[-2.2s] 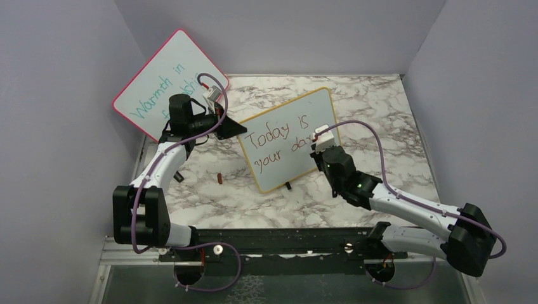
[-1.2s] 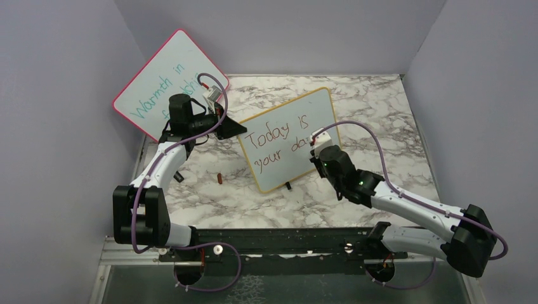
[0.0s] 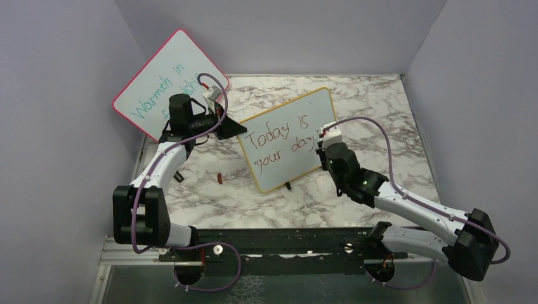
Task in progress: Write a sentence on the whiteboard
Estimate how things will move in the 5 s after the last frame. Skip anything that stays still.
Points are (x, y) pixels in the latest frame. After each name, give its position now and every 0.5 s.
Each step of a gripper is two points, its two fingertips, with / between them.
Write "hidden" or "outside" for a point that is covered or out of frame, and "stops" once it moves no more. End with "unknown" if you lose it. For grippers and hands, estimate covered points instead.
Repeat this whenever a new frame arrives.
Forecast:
white marker pen: (322, 144) (321, 144) (323, 144) (333, 143) (341, 143) (344, 143) (346, 142) (346, 141) (346, 141) (346, 141) (337, 142)
robot's left gripper: (245, 128)/(245, 128) (245, 128)/(245, 128) (245, 128)/(245, 128) (244, 125)/(245, 126) (236, 108)/(247, 114) (209, 113)/(230, 114) (199, 150)/(220, 145) (206, 171)/(220, 166) (215, 177)/(223, 175) stops
robot's right gripper: (324, 148)/(327, 147) (323, 147)/(325, 146) (325, 146)/(328, 145) (337, 145)/(339, 144) (342, 145)/(345, 144) stops

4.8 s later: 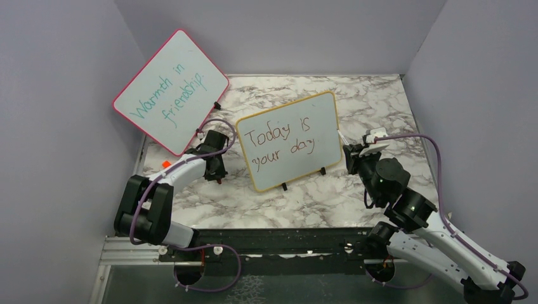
white marker pen: (346, 141) (324, 144) (302, 144) (280, 137) (263, 134) (258, 129) (258, 127) stops
red marker cap: (219, 178) hidden hidden (225, 125) (230, 113) (237, 113) stops
robot's left gripper: (218, 177)/(220, 176) (217, 169)/(219, 169) (213, 148)/(214, 147) (223, 119)/(224, 119) (227, 109)/(228, 108) (234, 109)/(235, 108) stops
robot's right gripper: (345, 145)/(348, 144) (329, 149)/(332, 148) (304, 149)/(306, 147) (285, 141)/(286, 139) (269, 140)/(271, 138) (264, 136)/(266, 134) (263, 133)/(264, 131) stops

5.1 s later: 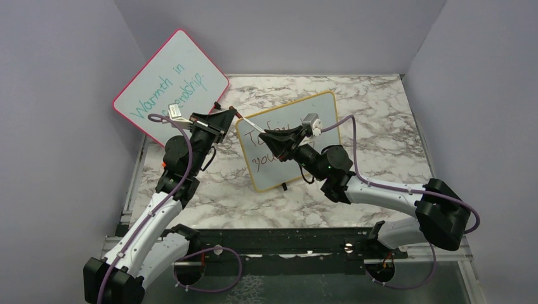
white marker pen: (255, 127) (256, 126) (259, 123) (263, 124) (264, 128) (263, 130) (261, 132) (257, 134) (304, 117) (369, 123) hidden
red marker cap: (236, 113) (241, 113) (246, 112) (251, 112) (251, 117) (251, 120) (248, 123) (245, 124) (296, 105) (369, 112) hidden
robot's left gripper: (233, 109)/(234, 108) (239, 110)/(240, 110) (245, 109)/(245, 109) (245, 117)/(251, 113) (247, 114)/(254, 109) (254, 114)/(254, 114) (252, 117)/(252, 117) (246, 123)/(247, 121) (223, 140)/(240, 134) (199, 147)/(225, 143) (193, 151)/(219, 149)
robot's right gripper: (261, 133)/(262, 131) (260, 132)/(262, 130) (261, 126)/(263, 125) (266, 128)/(268, 126) (264, 134)/(266, 132) (264, 135)/(266, 133) (263, 135)/(265, 133) (262, 136)/(264, 134) (307, 119)/(310, 119) (370, 125)/(372, 125) (370, 156)/(372, 157)

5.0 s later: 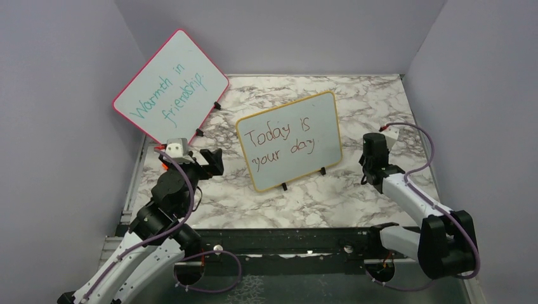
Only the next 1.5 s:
robot's left gripper: (193, 151)/(220, 149) (187, 152)/(214, 150) (177, 155)/(203, 153) (174, 158)/(199, 157)
robot's right gripper: (370, 155)/(372, 156) (370, 158)/(378, 163) (387, 137)/(412, 151) (394, 151)/(422, 160)

